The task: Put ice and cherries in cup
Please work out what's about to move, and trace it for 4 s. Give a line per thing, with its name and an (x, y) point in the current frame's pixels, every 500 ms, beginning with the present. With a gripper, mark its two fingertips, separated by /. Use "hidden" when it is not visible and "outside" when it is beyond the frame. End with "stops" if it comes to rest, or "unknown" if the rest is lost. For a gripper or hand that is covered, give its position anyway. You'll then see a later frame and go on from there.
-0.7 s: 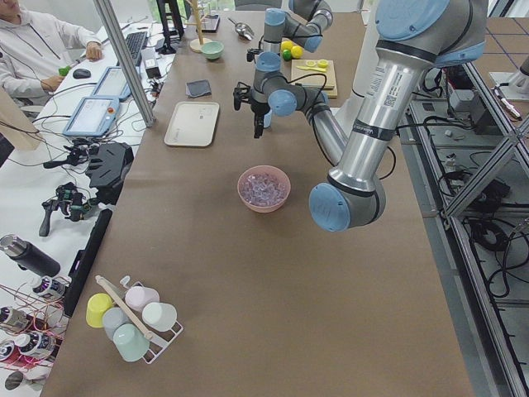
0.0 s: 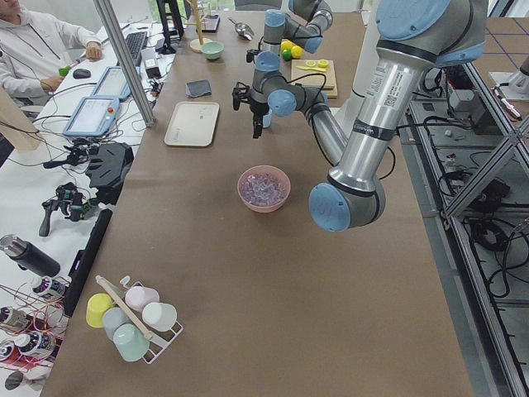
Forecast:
robot's left gripper: (255, 138)/(255, 121) (243, 150)/(244, 133) (227, 210)/(236, 188) (249, 264)/(258, 236) (253, 268)/(260, 239) (254, 272)/(260, 243) stops
robot's right gripper: (266, 99)/(267, 94) (254, 72)/(256, 67) (252, 30)/(250, 24) (276, 4)/outside outside stops

